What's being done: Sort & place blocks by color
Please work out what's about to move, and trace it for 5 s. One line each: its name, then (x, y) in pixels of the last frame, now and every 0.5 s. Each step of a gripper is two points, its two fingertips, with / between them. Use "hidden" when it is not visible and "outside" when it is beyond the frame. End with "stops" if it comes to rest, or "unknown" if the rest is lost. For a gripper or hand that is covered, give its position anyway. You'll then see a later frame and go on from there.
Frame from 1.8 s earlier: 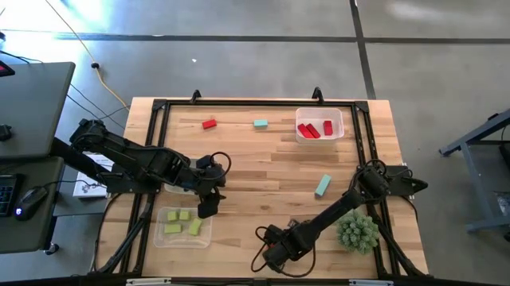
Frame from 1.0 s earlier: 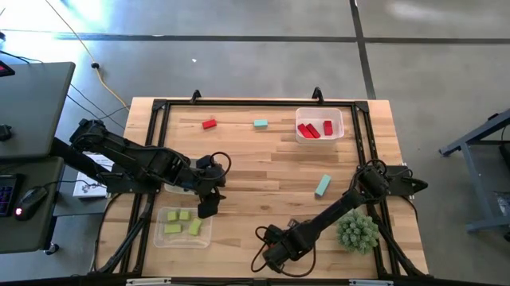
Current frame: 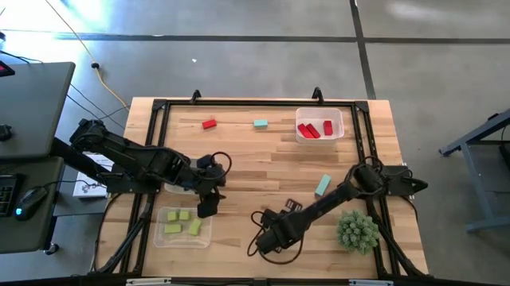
red block: hidden (290, 170) (284, 160) (307, 137) (311, 133) (315, 132) (320, 133) (322, 133) hidden hidden (322, 133)
robot's left gripper: (225, 186)/(225, 197) (229, 167)/(231, 177) (231, 145)/(234, 154) (242, 114)/(247, 123) (250, 100)/(255, 108) (257, 107)/(262, 115) (255, 101)/(260, 108) (252, 90)/(257, 100) (238, 90)/(243, 100) (224, 92)/(230, 102) (221, 97)/(226, 107)
robot's right gripper: (279, 225)/(282, 220) (279, 187)/(282, 182) (292, 145)/(295, 140) (317, 131)/(321, 128) (317, 132)/(321, 129) (319, 132)/(325, 128) (316, 131)/(325, 126) (309, 133)/(319, 130) (301, 142)/(311, 141) (302, 161)/(313, 162) (313, 174)/(325, 178)

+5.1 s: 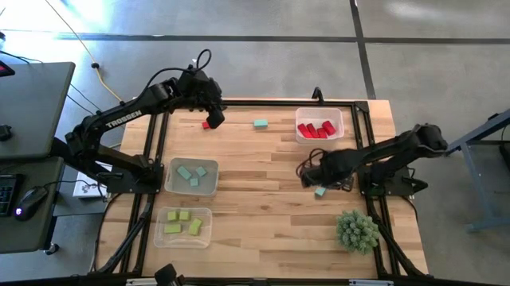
long teal block: (323, 185) hidden hidden hidden hidden hidden hidden (255, 122) (249, 122) (240, 121) (239, 116)
robot's left gripper: (221, 97)/(226, 108) (221, 97)/(226, 108) (221, 98)/(226, 108) (221, 98)/(226, 108) (221, 98)/(226, 108) (221, 98)/(226, 108) (223, 113)/(228, 120) (224, 121)/(230, 126) (228, 122)/(234, 124) (231, 121)/(236, 123) (235, 119)/(240, 121)
robot's right gripper: (315, 177)/(327, 181) (316, 183)/(328, 188) (317, 186)/(329, 190) (315, 189)/(324, 192) (317, 190)/(322, 192) (303, 189)/(308, 190) (292, 170)/(296, 168) (271, 140)/(274, 136) (258, 129)/(260, 124) (247, 129)/(249, 123) (245, 125)/(247, 120)

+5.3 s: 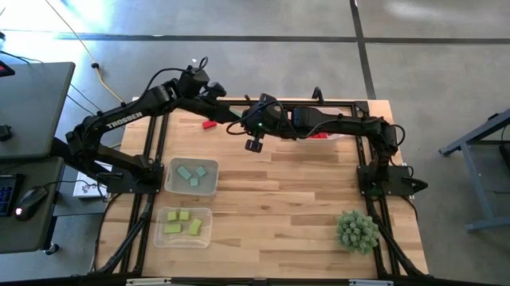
long teal block: (238, 114) (239, 114) (238, 115) (234, 124) (212, 147) (200, 166) (198, 172) (198, 171) hidden hidden hidden
robot's left gripper: (236, 119)/(241, 120) (238, 116)/(240, 117) (238, 116)/(239, 117) (233, 122)/(234, 123) (206, 146)/(207, 148) (196, 169)/(197, 171) (190, 174)/(192, 178) (190, 174)/(193, 180) (190, 180)/(193, 185) (192, 180)/(195, 185) (191, 172)/(194, 177)
robot's right gripper: (245, 124)/(247, 119) (245, 124)/(247, 119) (246, 124)/(248, 117) (246, 127)/(250, 115) (252, 127)/(255, 115) (251, 128)/(255, 116) (252, 129)/(255, 116) (252, 129)/(255, 116) (255, 130)/(259, 118) stops

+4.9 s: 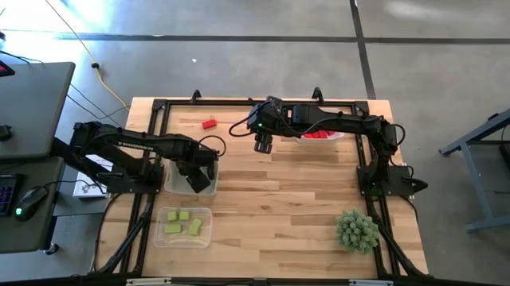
robot's left gripper: (191, 173)/(194, 178) (201, 155)/(205, 159) (210, 123)/(214, 127) (213, 101)/(216, 105) (212, 79)/(215, 85) (209, 71)/(212, 76) (206, 99)/(209, 103) (206, 110)/(209, 115) (207, 115)/(211, 122) (205, 116)/(209, 123) (202, 116)/(206, 123)
robot's right gripper: (256, 130)/(259, 118) (256, 130)/(259, 117) (258, 121)/(263, 109) (261, 113)/(267, 103) (260, 110)/(267, 101) stops

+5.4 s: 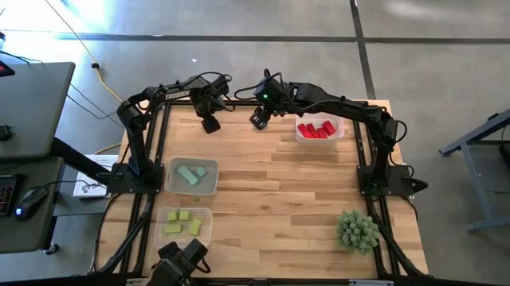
red block: hidden hidden hidden hidden hidden hidden (232, 118) (232, 118) (229, 121) (226, 131) (228, 144)
robot's left gripper: (203, 118)/(207, 125) (201, 122)/(204, 129) (203, 121)/(207, 128) (203, 123)/(206, 130) (204, 125)/(206, 128) (209, 124)/(211, 127) (226, 121)/(227, 124) (232, 122)/(231, 124) (231, 124)/(229, 126) (224, 135)/(222, 136) (226, 150)/(223, 151)
robot's right gripper: (257, 111)/(265, 103) (256, 112)/(264, 103) (256, 112)/(264, 104) (256, 112)/(264, 104) (256, 112)/(264, 104) (255, 114)/(263, 106) (243, 115)/(250, 108) (240, 116)/(244, 106) (236, 122)/(237, 110) (236, 132)/(234, 120) (238, 144)/(233, 132)

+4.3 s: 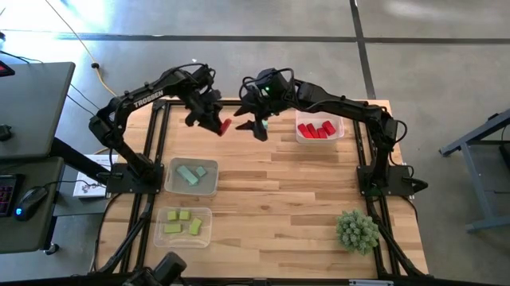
red block: (225, 126) (227, 139) (232, 147) (237, 146) (242, 140) (246, 131) (251, 121) hidden hidden (312, 111) (310, 114)
robot's left gripper: (224, 132)/(222, 133) (226, 146)/(223, 147) (229, 155)/(226, 156) (237, 151)/(234, 152) (239, 150)/(235, 151) (246, 144)/(242, 147) (250, 125)/(247, 131) (243, 110)/(242, 115) (242, 107)/(243, 112) (242, 107)/(243, 112) (240, 103)/(243, 108)
robot's right gripper: (236, 128)/(235, 116) (237, 137)/(233, 125) (238, 149)/(232, 138) (240, 152)/(234, 141) (238, 148)/(237, 146) (240, 140)/(239, 139) (249, 128)/(249, 126) (273, 110)/(274, 109) (297, 108)/(298, 107) (313, 110)/(314, 108) (311, 115)/(312, 114)

